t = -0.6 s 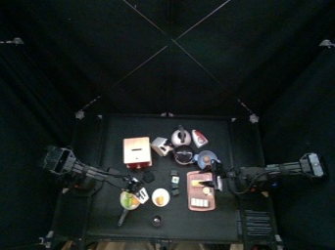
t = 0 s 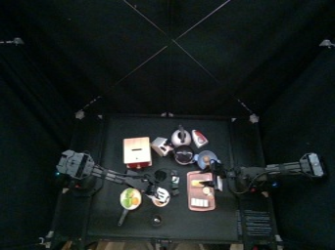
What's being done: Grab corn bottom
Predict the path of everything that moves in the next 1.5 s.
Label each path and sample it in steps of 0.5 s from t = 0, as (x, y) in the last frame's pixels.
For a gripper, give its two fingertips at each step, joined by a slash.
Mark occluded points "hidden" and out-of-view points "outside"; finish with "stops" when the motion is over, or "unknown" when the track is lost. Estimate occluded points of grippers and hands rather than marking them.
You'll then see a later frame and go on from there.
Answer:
left gripper: (164, 199)/(160, 199) (166, 198)/(163, 201) (167, 198)/(164, 202) (168, 198)/(165, 203)

